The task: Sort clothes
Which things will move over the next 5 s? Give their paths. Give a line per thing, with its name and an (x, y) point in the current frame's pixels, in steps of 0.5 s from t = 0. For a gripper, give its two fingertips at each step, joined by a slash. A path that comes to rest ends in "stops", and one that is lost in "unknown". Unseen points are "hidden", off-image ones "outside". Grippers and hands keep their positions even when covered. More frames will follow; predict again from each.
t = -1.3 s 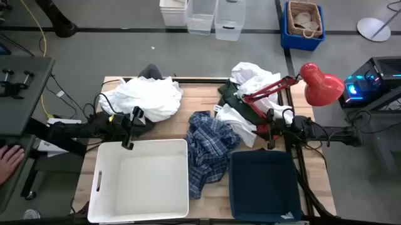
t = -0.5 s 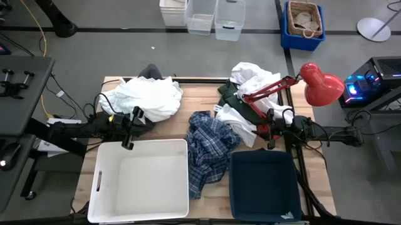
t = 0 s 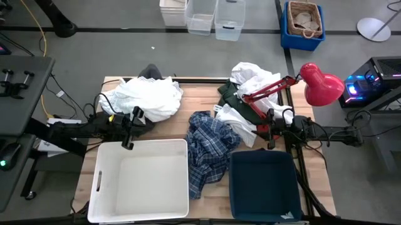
robot's left gripper: (150, 129)/(150, 129) (150, 129)/(150, 129) (150, 129)/(150, 129) (150, 129)/(150, 129) (150, 129)/(150, 129) (150, 129)/(150, 129) (138, 111)/(138, 111) (181, 105)/(181, 105) (154, 104)/(162, 110) (145, 100)/(154, 106) (152, 109)/(153, 109)

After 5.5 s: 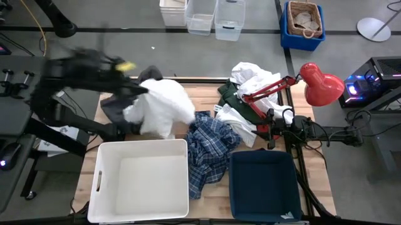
white lace garment: (160, 108) (129, 155) (135, 168) (157, 166) (158, 177) (158, 179) stops
robot's left gripper: (146, 91)/(146, 91) (82, 98)/(82, 99) (142, 117)/(142, 117) (141, 164)/(141, 165) (156, 164)/(156, 172) (201, 98)/(202, 107) (191, 76)/(191, 85) (188, 75)/(188, 84) stops
robot's right gripper: (250, 131)/(250, 123) (250, 131)/(250, 123) (250, 131)/(250, 123) (250, 131)/(250, 123) (250, 131)/(250, 123) (250, 131)/(250, 123) (250, 130)/(251, 122) (275, 104)/(272, 100) (274, 100)/(269, 99) (268, 105)/(270, 104) (267, 104)/(273, 105)

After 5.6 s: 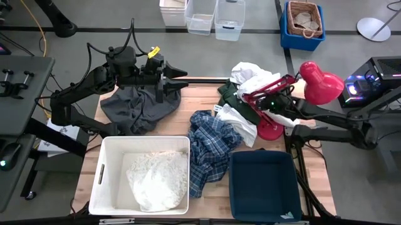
white shirt: (261, 91) (261, 91) (261, 91) (261, 91) (261, 91) (261, 91) (261, 91) (262, 92) (265, 92) (300, 106) (328, 102)
robot's right gripper: (261, 102)/(267, 102) (263, 103)/(263, 103) (270, 101)/(270, 101) (281, 108)/(281, 108) (277, 100)/(277, 100) (268, 91)/(269, 92) (265, 92)/(270, 97) (259, 91)/(260, 92) (278, 89)/(278, 89) (317, 93)/(317, 93) (349, 91)/(349, 91)

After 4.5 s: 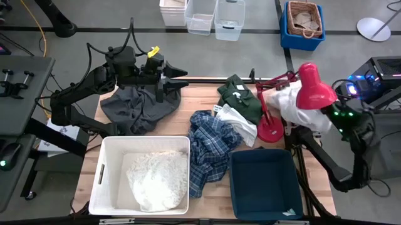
white shirt: (300, 106) (328, 102) (292, 133) (279, 131) (266, 128) (261, 117) (255, 106) (262, 118) (292, 173) (299, 163) (315, 177)
robot's left gripper: (187, 74)/(188, 83) (187, 72)/(188, 81) (185, 55)/(187, 64) (170, 46)/(171, 55) (168, 45)/(168, 55) (163, 38)/(162, 47) (162, 36)/(161, 44) (161, 34)/(161, 42) (156, 27)/(154, 35) (160, 26)/(158, 33) (167, 31)/(167, 39)
robot's right gripper: (317, 93)/(317, 93) (349, 91)/(349, 91) (315, 123)/(315, 123) (288, 131)/(288, 131) (285, 114)/(285, 114) (298, 72)/(298, 72) (310, 45)/(310, 45) (309, 87)/(309, 87) (338, 156)/(338, 156) (350, 140)/(350, 140) (368, 161)/(368, 161)

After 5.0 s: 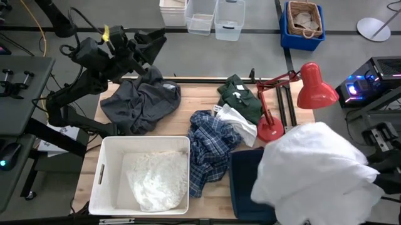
white shirt: (315, 177) (320, 185) (323, 130) (307, 91) (251, 93) (217, 107) (210, 118) (206, 127) (191, 140) (180, 148) (173, 153)
red desk lamp: (294, 97) (294, 97) (294, 97) (294, 97) (277, 101) (255, 101) (236, 103) (218, 109) (213, 110) stops
robot's left gripper: (167, 31)/(167, 39) (176, 47)/(178, 54) (178, 51)/(180, 59) (178, 51)/(180, 59) (178, 51)/(180, 59) (178, 51)/(180, 59) (178, 52)/(180, 58) (182, 64)/(181, 71) (146, 57)/(140, 67) (138, 56)/(132, 66) (150, 57)/(148, 66)
robot's right gripper: (368, 161)/(368, 161) (393, 166)/(393, 166) outside (325, 36)/(325, 36) (262, 50)/(262, 50) (226, 76)/(226, 76) (232, 100)/(232, 100) (220, 101)/(220, 101) (186, 110)/(186, 110) (153, 114)/(153, 114) (140, 152)/(140, 152)

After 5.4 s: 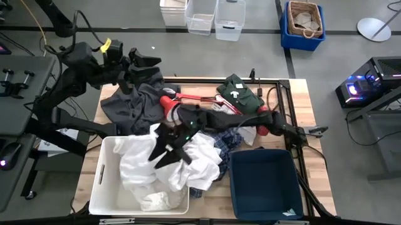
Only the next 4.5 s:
white shirt: (168, 157) (168, 158) (168, 159) (167, 159) (162, 157) (159, 167) (159, 169) (158, 170) (156, 171) (154, 171)
robot's left gripper: (161, 60)/(160, 68) (170, 77)/(170, 85) (186, 112)/(187, 120) (165, 92)/(164, 99) (144, 75)/(141, 83) (143, 73)/(141, 81) (146, 75)/(145, 82) (147, 76)/(146, 83) (148, 77)/(148, 84) (150, 78)/(149, 84)
robot's right gripper: (155, 167)/(150, 160) (214, 152)/(212, 142) (207, 149)/(208, 139) (196, 151)/(196, 149) (172, 139)/(172, 139) (149, 169)/(149, 169) (155, 180)/(151, 173) (201, 153)/(198, 144) (191, 155)/(191, 155) (169, 161)/(169, 161)

